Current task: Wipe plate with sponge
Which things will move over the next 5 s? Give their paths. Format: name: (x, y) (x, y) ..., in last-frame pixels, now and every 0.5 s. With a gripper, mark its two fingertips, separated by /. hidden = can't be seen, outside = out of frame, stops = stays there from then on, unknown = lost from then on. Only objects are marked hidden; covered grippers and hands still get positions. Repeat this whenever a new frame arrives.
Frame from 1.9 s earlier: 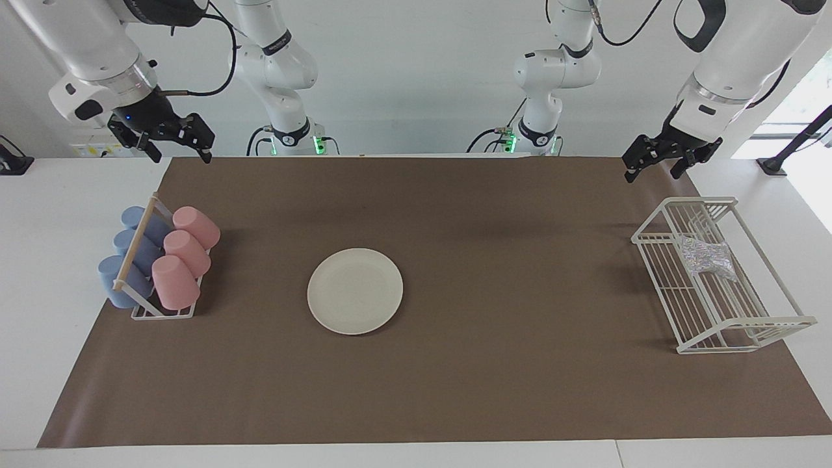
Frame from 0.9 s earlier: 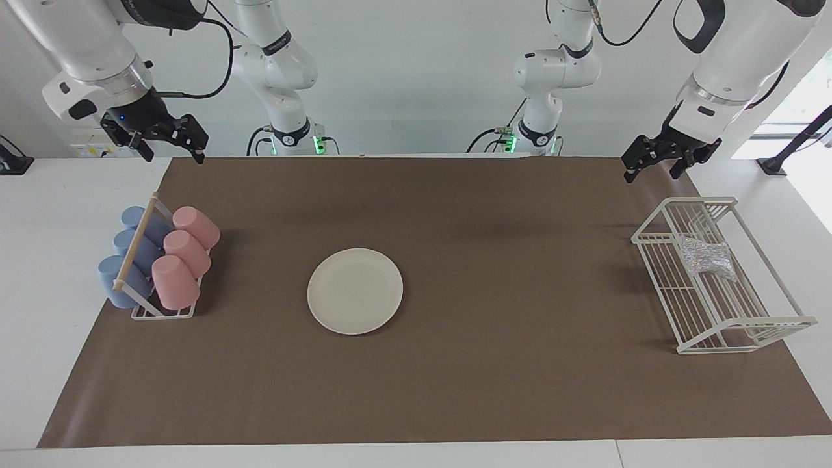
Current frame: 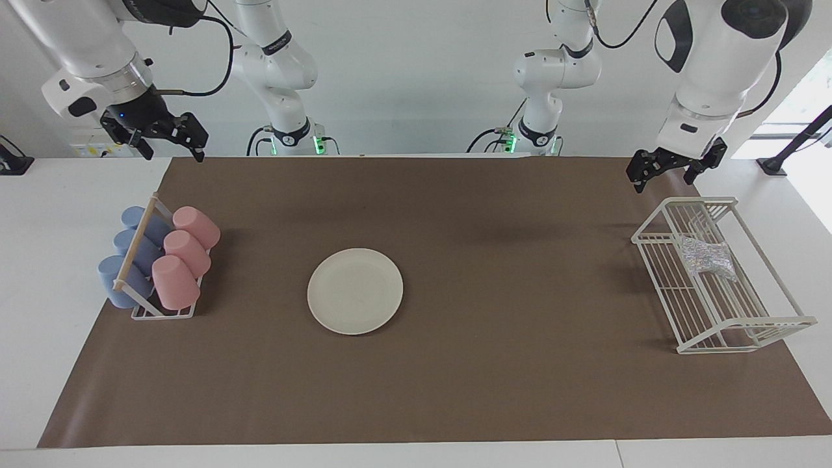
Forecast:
silver mesh sponge: (706, 257) (706, 257) (706, 257) (706, 257) (711, 259) (709, 254) hidden (585, 214) (561, 205) (494, 181) (457, 169)
robot's left gripper: (641, 188)/(687, 180) (640, 227)/(687, 214) (662, 261)/(707, 248) (678, 268)/(720, 255) (697, 265)/(706, 262) (702, 264)/(703, 263) (682, 237)/(685, 237) (607, 217)/(609, 217) (575, 203)/(575, 203) (507, 178)/(508, 179) (470, 167)/(470, 168)
robot's right gripper: (152, 156)/(200, 159) (157, 150)/(196, 165) (171, 143)/(190, 173) (185, 139)/(195, 172) (217, 136)/(214, 172) (235, 132)/(230, 168) (263, 127)/(260, 162) (269, 122)/(267, 157) (273, 122)/(272, 156) (291, 126)/(290, 159) (348, 132)/(345, 162)

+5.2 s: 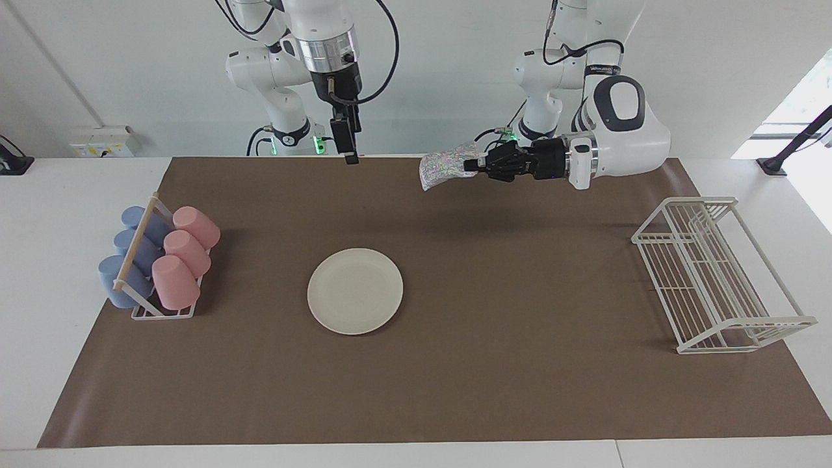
silver mesh sponge: (449, 166) (422, 164) (421, 164) (421, 164) (421, 164) (420, 164) (418, 164) (409, 167) (374, 187) (369, 216) (358, 264)
robot's left gripper: (454, 166)/(454, 167) (437, 164)/(437, 165) (437, 164)/(437, 165) (437, 163)/(437, 164) (437, 162)/(437, 163) (437, 160)/(437, 161) (436, 155)/(437, 162) (443, 149)/(449, 172) (476, 174)/(490, 193) (501, 194)/(523, 209) (508, 197)/(531, 212)
robot's right gripper: (376, 135)/(375, 163) (391, 139)/(392, 167) (409, 151)/(411, 176) (414, 152)/(417, 176) (420, 157)/(421, 181) (421, 172)/(422, 177) (420, 175)/(420, 177) (412, 178)/(413, 180) (373, 203)/(374, 205) (366, 247)/(367, 249) (358, 275)/(359, 277)

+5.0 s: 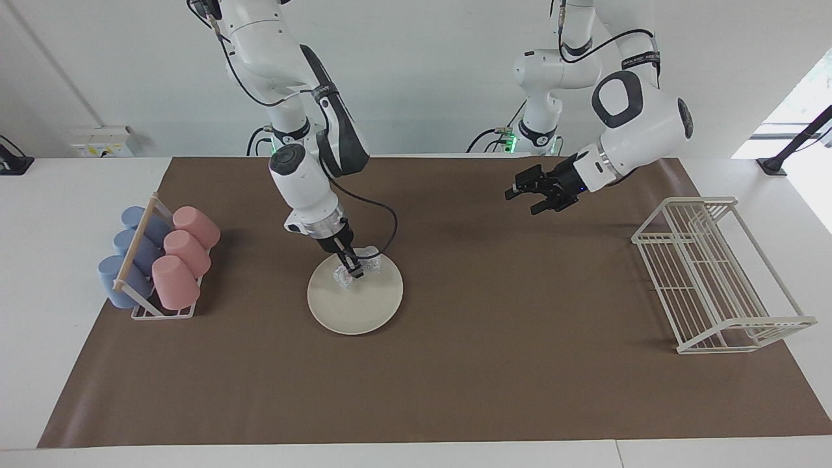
silver mesh sponge: (358, 265) (360, 279) (365, 283) (367, 284) (355, 290) (348, 293) (382, 281) (367, 288) (351, 293) (376, 280) (376, 252)
robot's right gripper: (358, 275)/(359, 277) (361, 285)/(362, 287) (362, 281)/(369, 294) (364, 283)/(370, 293) (351, 294)/(353, 297) (363, 290)/(365, 293) (384, 281)/(385, 284) (356, 294)/(358, 296) (350, 296)/(351, 298) (375, 284)/(376, 287) (372, 239)/(373, 242)

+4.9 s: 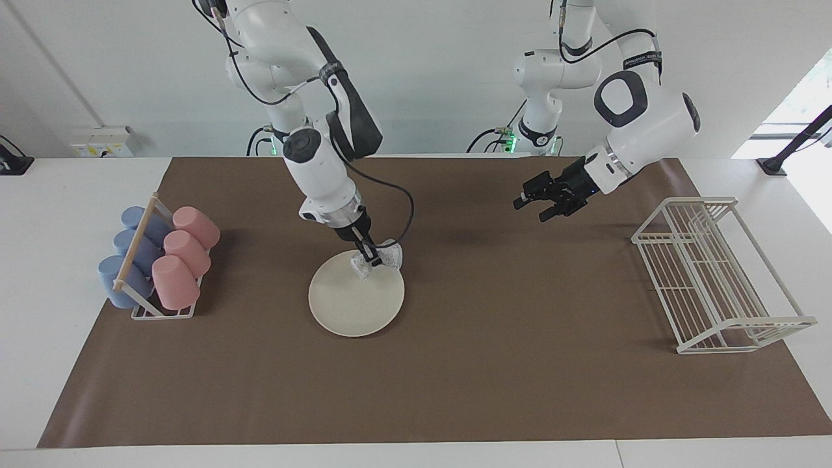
silver mesh sponge: (377, 260) (371, 197) (389, 145) (401, 144) (402, 144) (402, 145) (403, 147) (427, 164) (475, 193) (530, 210) (600, 215)
robot's left gripper: (516, 207)/(540, 219) (496, 190)/(510, 204) (483, 158)/(488, 178) (448, 136)/(454, 158) (428, 132)/(435, 153) (419, 138)/(421, 143) (421, 140)/(422, 141) (442, 157)/(443, 158) (491, 184)/(491, 185) (537, 202)/(538, 202) (607, 202)/(608, 202)
robot's right gripper: (374, 248)/(375, 251) (369, 164)/(370, 167) (396, 147)/(397, 150) (400, 148)/(402, 151) (400, 148)/(401, 151) (400, 148)/(401, 152) (395, 146)/(399, 156) (332, 143)/(359, 164) (246, 161)/(287, 170) (225, 169)/(271, 169) (188, 185)/(237, 182)

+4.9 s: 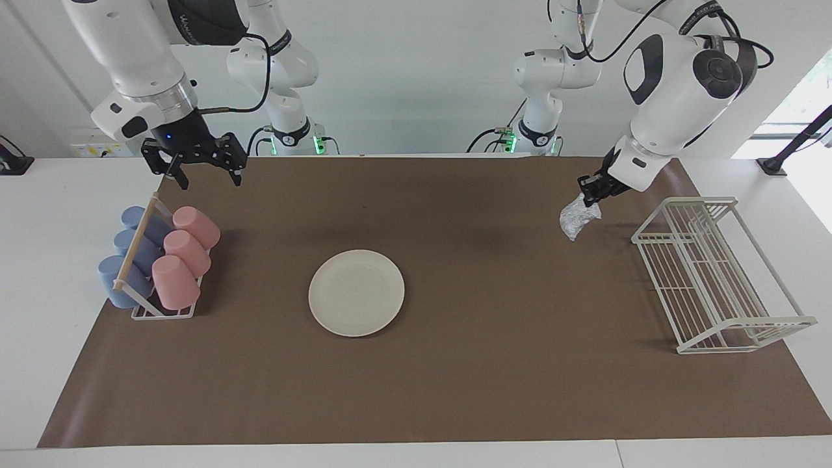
silver mesh sponge: (580, 216) (657, 215) (704, 221) (705, 230) (700, 239) stops
robot's left gripper: (587, 204)/(588, 203) (653, 198)/(655, 198) (697, 206)/(699, 205) (695, 224)/(697, 223) (689, 234)/(690, 233) (674, 246)/(700, 228) (662, 249)/(699, 226) (665, 232)/(710, 212) (639, 193)/(680, 180) (609, 181)/(649, 174) (613, 179)/(655, 173)
robot's right gripper: (188, 186)/(237, 183) (187, 178)/(236, 176) (182, 174)/(231, 173) (166, 176)/(213, 176) stops

